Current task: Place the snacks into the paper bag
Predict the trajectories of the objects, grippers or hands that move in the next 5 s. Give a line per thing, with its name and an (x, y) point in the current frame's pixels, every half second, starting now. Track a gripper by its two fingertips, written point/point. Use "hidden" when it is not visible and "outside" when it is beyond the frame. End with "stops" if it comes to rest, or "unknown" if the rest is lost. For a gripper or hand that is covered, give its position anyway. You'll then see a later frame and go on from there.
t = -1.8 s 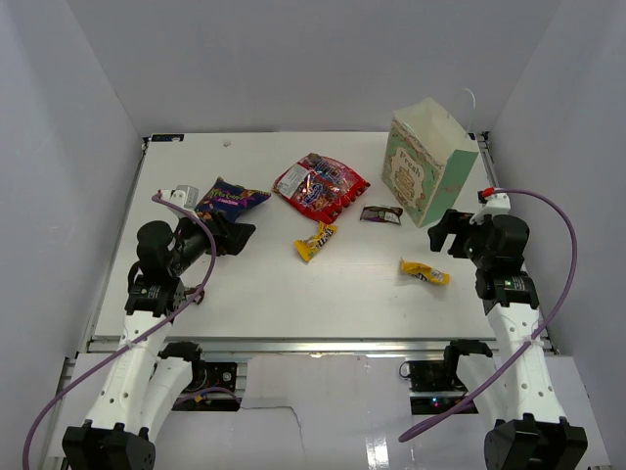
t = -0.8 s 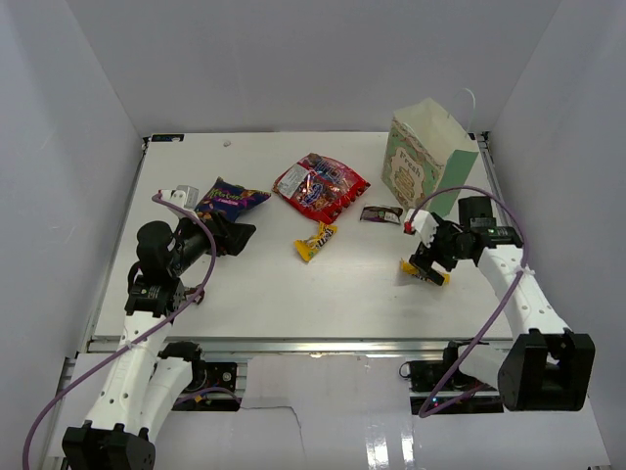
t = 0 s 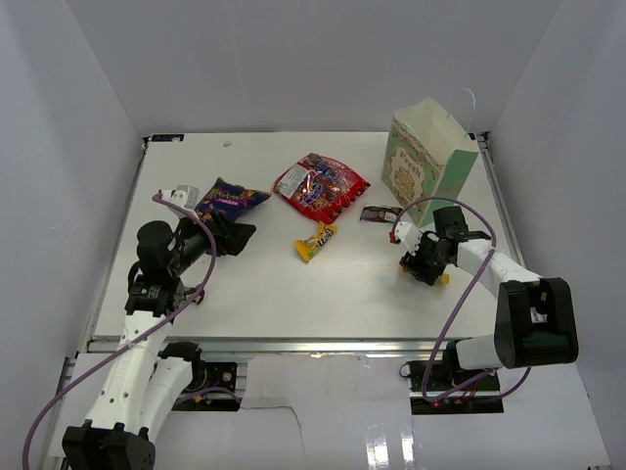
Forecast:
yellow candy packet: (424, 272) (430, 204) (435, 135) (435, 132) hidden hidden hidden hidden hidden hidden hidden
dark blue snack bag: (227, 208) (227, 208) (227, 208) (227, 208) (227, 208) (227, 208) (230, 209) (248, 208) (278, 223) (289, 235) (298, 245)
robot's left gripper: (231, 223)/(254, 226) (231, 223)/(254, 226) (231, 223)/(254, 226) (232, 224)/(255, 227) (237, 223)/(258, 223) (239, 197)/(264, 204) (233, 214)/(238, 216) (246, 200)/(246, 200) (276, 208)/(276, 208) (290, 226)/(290, 226) (292, 237)/(292, 237)
robot's right gripper: (417, 279)/(425, 262) (411, 255)/(413, 251) (438, 117)/(442, 112) (428, 123)/(439, 115) (449, 133)/(477, 112) (414, 255)/(427, 226) (409, 277)/(416, 245) (398, 291)/(398, 254) (362, 273)/(357, 234) (317, 244)/(315, 206) (313, 225)/(313, 186)

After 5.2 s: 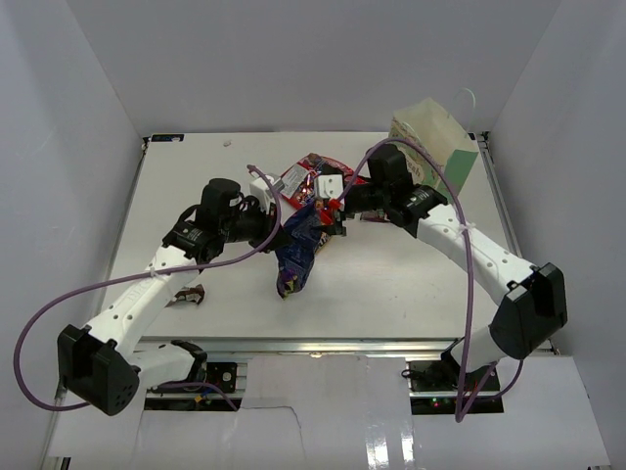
dark blue snack bag: (299, 248) (298, 255) (297, 265) (303, 260) (314, 249) (316, 212) (326, 172) (371, 109) (401, 77) (416, 62) (425, 71)
robot's left gripper: (293, 240)/(293, 240) (294, 245)/(294, 245) (295, 249)/(295, 249) (292, 241)/(299, 247) (290, 245)/(298, 253) (284, 247)/(292, 256) (280, 249)/(288, 258) (276, 254)/(284, 264) (273, 256)/(282, 266) stops
robot's right gripper: (309, 227)/(307, 188) (309, 236)/(302, 212) (304, 237)/(303, 234) (313, 229)/(313, 229) (322, 221)/(322, 220) (328, 183)/(328, 182) (342, 133)/(342, 133) (390, 57)/(391, 56) (434, 22)/(434, 21) (454, 5)/(455, 4) (459, 19)/(460, 19)

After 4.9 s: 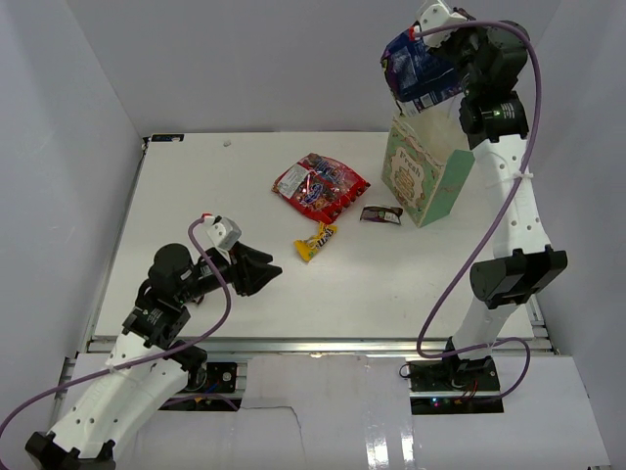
dark blue snack bag: (424, 69) (425, 78) (421, 91) (419, 104) (416, 123) hidden hidden hidden hidden hidden hidden
yellow candy packet: (315, 242) (315, 242) (315, 242) (315, 242) (315, 242) (315, 242) (315, 242) (315, 242) (313, 241) (312, 236) (379, 135)
robot's left gripper: (274, 258)/(282, 269) (274, 260)/(282, 273) (275, 262)/(282, 274) (275, 262)/(282, 275) (275, 262)/(282, 275) (275, 262)/(282, 274) (269, 254)/(282, 271) (249, 246)/(269, 256) (231, 246)/(255, 251) stops
robot's right gripper: (461, 10)/(462, 9) (460, 31)/(461, 30) (458, 41)/(458, 40) (453, 56)/(454, 55) (441, 86)/(442, 85) (445, 75)/(459, 58) (379, 148)/(392, 106) (347, 275)/(331, 247) (317, 251)/(305, 226) (316, 248)/(314, 243) (353, 139)/(354, 132)

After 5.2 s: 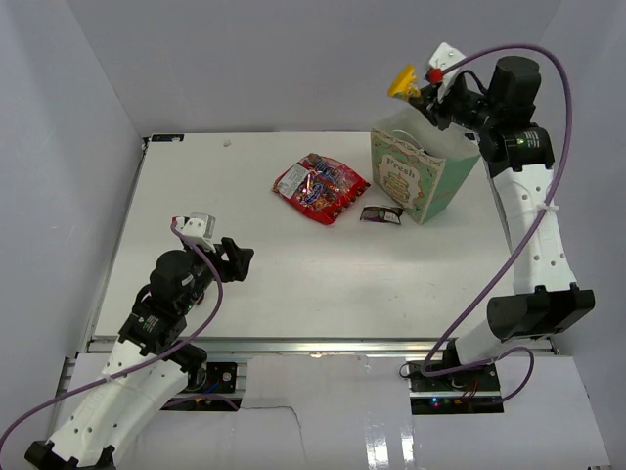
yellow candy packet: (411, 89) (424, 104) hidden hidden hidden hidden hidden hidden hidden hidden hidden
brown and purple candy packet: (183, 296) (183, 296) (183, 296) hidden (183, 296) (183, 296) (191, 280) (303, 179) (379, 117) (408, 91) (418, 119)
robot's left gripper: (227, 245)/(252, 249) (227, 245)/(252, 249) (228, 246)/(254, 249) (214, 259)/(236, 241) (180, 282)/(194, 255) (179, 303)/(189, 280) (190, 283)/(192, 279) (305, 186)/(308, 184) (386, 123)/(389, 123) (416, 91)/(419, 91) (400, 107)/(416, 105)
robot's right gripper: (407, 101)/(410, 95) (422, 110)/(428, 106) (414, 135)/(433, 121) (411, 182)/(435, 147) (390, 263)/(396, 232) (389, 267)/(394, 236) (391, 266)/(396, 235) (411, 262)/(425, 234) (413, 264)/(429, 239) stops

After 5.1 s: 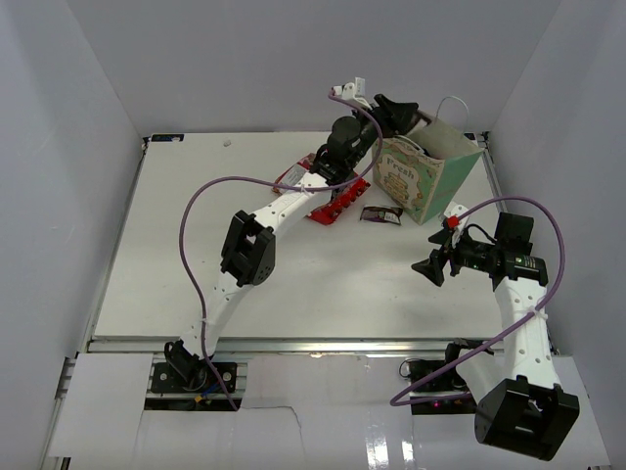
brown and purple candy packet: (419, 123) (411, 143) (411, 143) (411, 143) (411, 143) hidden (411, 143) stops
brown and purple candy packet: (381, 214) (381, 214) (381, 214) (381, 215) (380, 211) (380, 170) (413, 121) (423, 132) hidden hidden hidden
robot's left gripper: (400, 107)/(416, 104) (381, 102)/(404, 105) (264, 201)/(293, 219) (256, 227)/(285, 244) (250, 229)/(280, 247) (251, 230)/(280, 247) (250, 230)/(280, 248) (251, 230)/(280, 248) (251, 230)/(280, 248) (246, 229)/(276, 246) (246, 228)/(276, 245)
robot's right gripper: (412, 265)/(428, 239) (406, 273)/(413, 240) (375, 235)/(376, 205) (377, 225)/(382, 201) (377, 225)/(378, 221) (370, 193)/(370, 190) (419, 120)/(422, 117) (428, 118)/(437, 113) (415, 125)/(435, 109) (301, 187)/(314, 157) (315, 172)/(338, 155)

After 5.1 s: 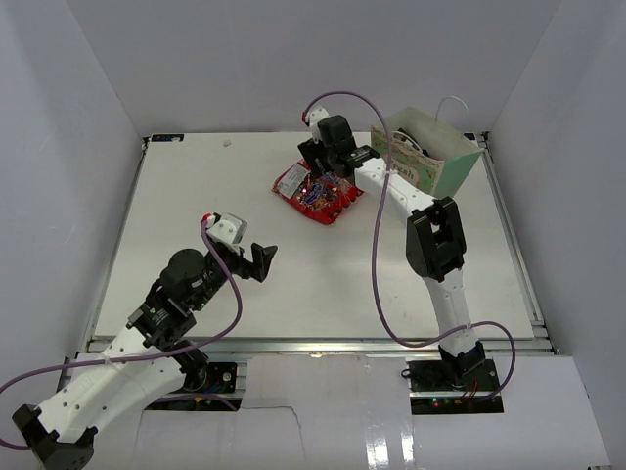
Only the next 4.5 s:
red snack bag: (321, 188) (320, 188) (318, 191) (313, 202) (319, 218) (327, 204) (347, 153) (384, 90) (417, 75) (428, 88)
robot's right gripper: (318, 165)/(342, 150) (319, 174)/(342, 162) (314, 182)/(329, 174) (315, 194)/(318, 192) (316, 205)/(317, 202) (325, 202)/(326, 198) (334, 141)/(336, 136) (390, 72)/(394, 68) (443, 46)/(448, 42) (433, 69)/(438, 65)

